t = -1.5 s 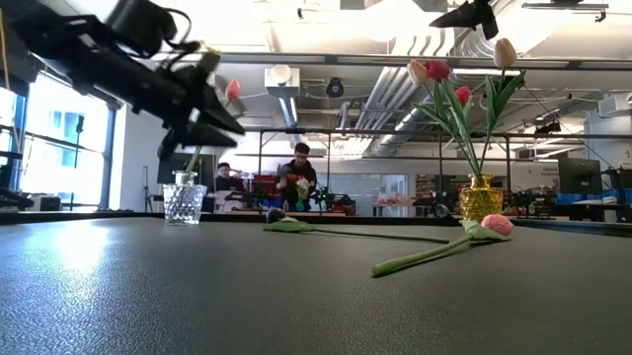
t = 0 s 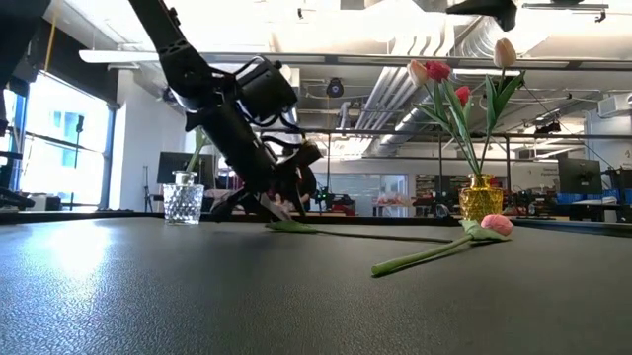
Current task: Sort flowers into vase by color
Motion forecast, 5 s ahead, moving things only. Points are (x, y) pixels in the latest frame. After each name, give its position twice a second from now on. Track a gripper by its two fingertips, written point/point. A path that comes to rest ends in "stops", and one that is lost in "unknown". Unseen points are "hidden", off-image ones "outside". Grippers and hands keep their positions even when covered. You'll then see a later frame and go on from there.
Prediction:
dark purple tulip: (334, 228) (330, 228) (327, 229) (325, 216) (331, 145) (296, 96) (234, 61) (202, 68) (192, 99) (191, 102) (195, 82)
left gripper: (278, 223)/(304, 216) (278, 223)/(300, 218) (279, 224)/(296, 220) (285, 209)/(297, 207) (314, 136)/(323, 132) (292, 83)/(300, 79) (238, 43)/(245, 39) (210, 47)/(215, 44) (200, 77)/(206, 73) (197, 78)/(203, 75) (199, 58)/(205, 55)
right gripper: (445, 12)/(447, 9) (452, 12)/(454, 9) (459, 12)/(461, 8) (464, 12)/(466, 8) (466, 15)/(468, 11) (461, 19)/(463, 15) (453, 24)/(455, 21) (446, 27)/(441, 14) (440, 29)/(428, 3) stops

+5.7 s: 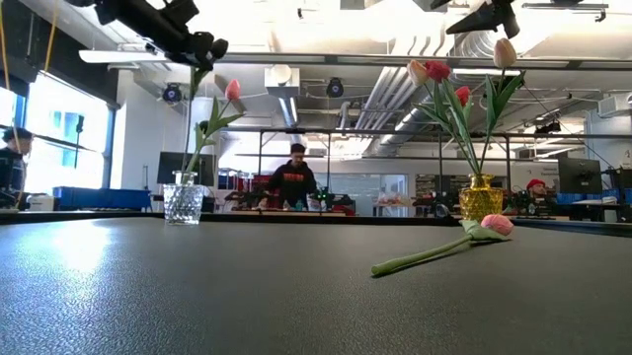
dark purple tulip: (196, 99) (191, 133) (189, 154) stops
pink tulip: (454, 244) (454, 244) (454, 244) (454, 244) (454, 244) (454, 244) (454, 244) (454, 244) (454, 244) (453, 244) (446, 156)
left gripper: (205, 71)/(212, 68) (199, 105)/(205, 101) (191, 89)/(209, 89) (238, 71)/(250, 62) (284, 53)/(291, 35) (322, 39)/(330, 15) (400, 55)/(421, 32) (434, 143)/(467, 127) (448, 196)/(479, 185) (460, 236)/(486, 230) (446, 155)/(464, 151)
right gripper: (444, 33)/(431, 8) (443, 35)/(430, 8) (443, 35)/(430, 8) (442, 39)/(427, 11) (441, 44)/(425, 14) (446, 14)/(433, 4) outside (502, 5)/(504, 0) (501, 6)/(503, 0) (500, 7)/(502, 0) outside

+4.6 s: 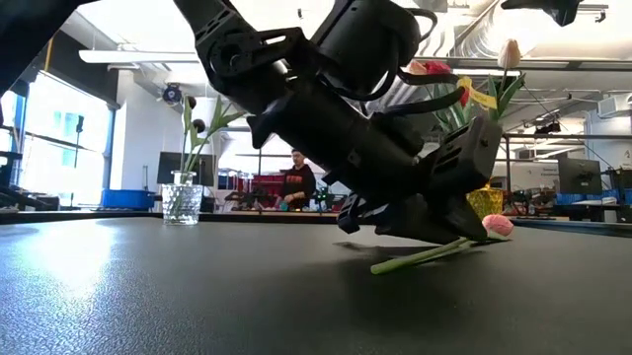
pink tulip: (453, 244) (444, 134) (434, 24) hidden hidden hidden (378, 24) (369, 22) (340, 28) (285, 48) (224, 70)
left gripper: (462, 244)/(487, 239) (442, 133)/(459, 129) (423, 23)/(431, 20) outside outside outside outside outside outside outside (222, 66)/(226, 68)

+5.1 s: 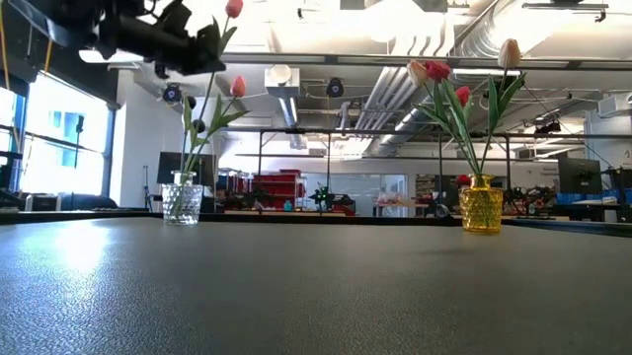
pink tulip: (212, 75) (200, 92) (190, 101) (186, 120) (193, 138) stops
left gripper: (222, 66)/(226, 68) (209, 82)/(213, 84) (199, 91)/(203, 93) (193, 113)/(196, 115) (193, 113)/(203, 110) (204, 84)/(213, 82) (233, 40)/(236, 35) (234, 43)/(237, 39) (221, 61)/(224, 58) (205, 84)/(208, 81) (189, 89)/(192, 86)
right gripper: outside outside outside outside outside outside (425, 7)/(425, 1) (462, 36)/(462, 31) (481, 39)/(481, 34) (496, 35)/(497, 29) (497, 54)/(498, 48)

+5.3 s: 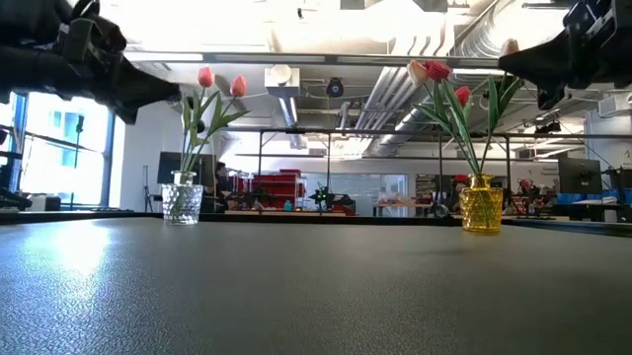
left gripper: (179, 93)/(182, 90) (173, 112)/(176, 109) (171, 98)/(174, 95) (162, 95)/(165, 92) (152, 96)/(155, 93) (162, 87)/(165, 84) stops
right gripper: (498, 65)/(499, 59) (491, 85)/(492, 79) (492, 75)/(493, 69) (494, 70)/(495, 64) (498, 66)/(499, 60) (502, 78)/(503, 73) (504, 93)/(505, 87) stops

